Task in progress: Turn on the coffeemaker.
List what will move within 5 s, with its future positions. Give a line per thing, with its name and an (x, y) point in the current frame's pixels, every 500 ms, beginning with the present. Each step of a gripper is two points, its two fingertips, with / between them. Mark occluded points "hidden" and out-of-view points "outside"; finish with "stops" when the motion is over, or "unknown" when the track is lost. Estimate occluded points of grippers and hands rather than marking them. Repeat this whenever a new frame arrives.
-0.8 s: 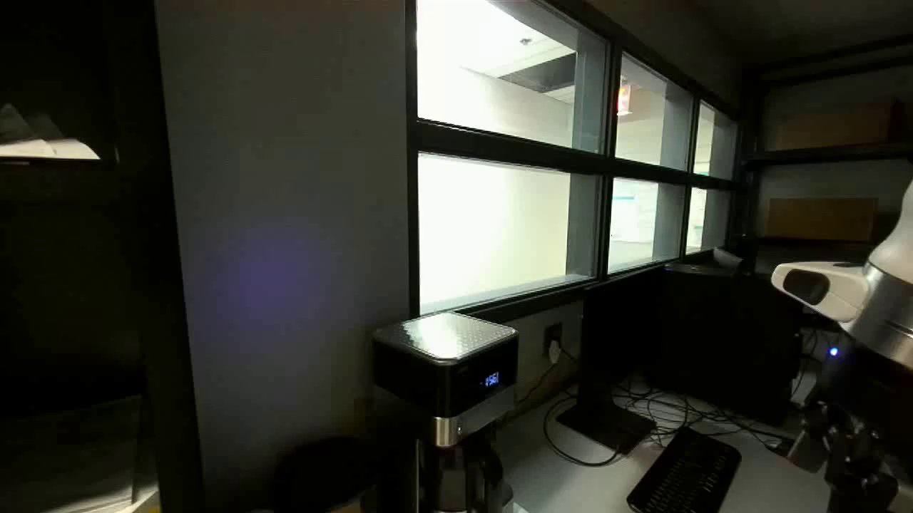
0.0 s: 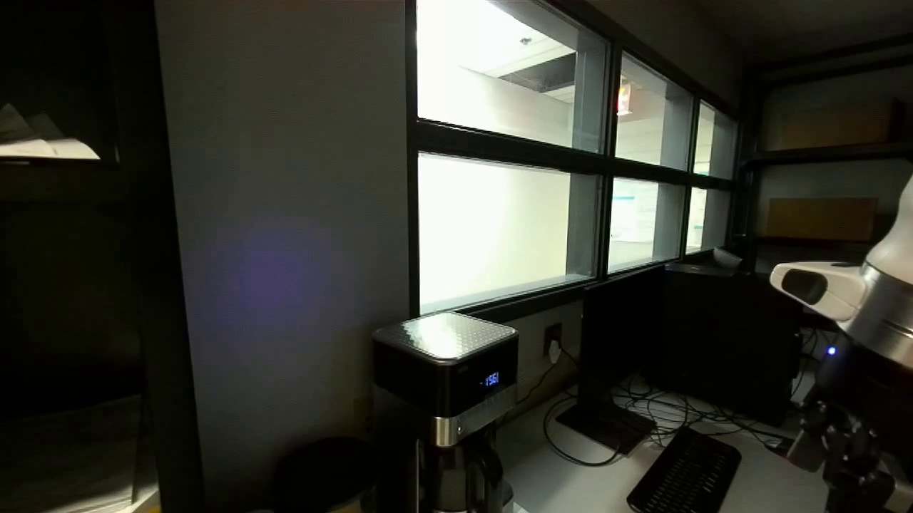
gripper: (801, 471)/outside (731, 442)/(732, 512) (640, 418)/(627, 476) (574, 408)/(568, 442) (525, 425)/(524, 427) (499, 435)/(499, 436) (483, 438)/(483, 439) (470, 437)/(470, 437) stops

